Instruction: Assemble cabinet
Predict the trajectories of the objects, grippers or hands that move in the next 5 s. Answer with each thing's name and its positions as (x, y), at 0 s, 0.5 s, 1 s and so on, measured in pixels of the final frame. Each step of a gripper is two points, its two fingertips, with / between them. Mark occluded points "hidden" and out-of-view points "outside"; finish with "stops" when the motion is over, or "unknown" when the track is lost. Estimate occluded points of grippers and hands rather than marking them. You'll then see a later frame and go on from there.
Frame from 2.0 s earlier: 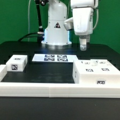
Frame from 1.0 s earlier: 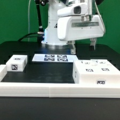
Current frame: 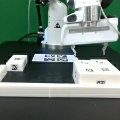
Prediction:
gripper: (78, 58)/(100, 57) (78, 64)/(99, 63) (78, 64)/(99, 63) (78, 70)/(99, 69) (78, 70)/(99, 69) (78, 71)/(100, 70) (79, 71)/(100, 70) (81, 71)/(94, 71) (84, 72)/(89, 71) (84, 72)/(89, 71) (85, 63)/(90, 62)

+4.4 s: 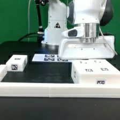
white cabinet body with two doors: (95, 72) (95, 70) (96, 68) (96, 67) (97, 65) (97, 64) (96, 64) (96, 64) (95, 63) stops
gripper: (84, 72)/(89, 71) (85, 65)/(90, 65) (86, 60)/(90, 60) (87, 56)/(91, 56) (90, 49)/(94, 49) (89, 49)/(93, 49) (88, 45)/(92, 44) (88, 45)/(91, 45) (89, 39)/(91, 39) (89, 40)/(90, 40) (91, 37)/(91, 37)

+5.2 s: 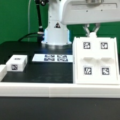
white cabinet body with two doors: (95, 62) (94, 62) (97, 66) stops
gripper: (91, 37)/(91, 37) (90, 36)/(90, 36) (93, 30)/(93, 30) (93, 30)/(94, 30) (82, 31)/(104, 30) (75, 42)/(98, 41) (73, 43)/(96, 43) (51, 47)/(73, 46) (28, 47)/(51, 47) (12, 49)/(34, 49) (6, 52)/(28, 53)

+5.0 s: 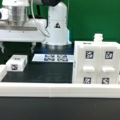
white rectangular cabinet top: (17, 63) (17, 63) (17, 63) (21, 57) (25, 50) (30, 43) (46, 34) (62, 25) (71, 22) (95, 23) (99, 27)
gripper: (6, 52)/(28, 53) (5, 58)/(26, 59) (6, 62)/(27, 63) (9, 62)/(24, 63) (10, 58)/(25, 58) (22, 41)/(38, 41) (45, 26)/(62, 26) (52, 24)/(71, 25) (63, 20)/(82, 21) (81, 21)/(101, 22) (85, 26)/(106, 27)

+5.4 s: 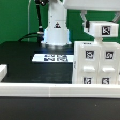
white cabinet body with two doors: (97, 65) (97, 65) (97, 65) (97, 65) (98, 65) (98, 65) (98, 65) (98, 65) (98, 65) (99, 65) (100, 65)
white rectangular cabinet top: (101, 29) (103, 29) (104, 30) (103, 30) (102, 31) (102, 33) (102, 35) (101, 35) stops
gripper: (88, 27)/(109, 28) (90, 28)/(111, 28) (90, 28)/(111, 29) (90, 28)/(111, 29) (89, 28)/(110, 29) (89, 31)/(110, 32) (89, 34)/(109, 35) (89, 34)/(109, 35) (89, 34)/(109, 35) (89, 34)/(110, 35) (94, 35)/(110, 36)

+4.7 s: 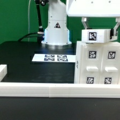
white rectangular cabinet top: (100, 36) (102, 36) stops
gripper: (91, 34)/(111, 35) (96, 35)/(109, 36) (103, 35)/(103, 36) (105, 35)/(104, 36) (109, 26)/(110, 25) (105, 27)/(116, 28) (98, 25)/outside (94, 26)/outside (92, 25)/(118, 24) (97, 29)/(113, 27) (97, 34)/(101, 31)

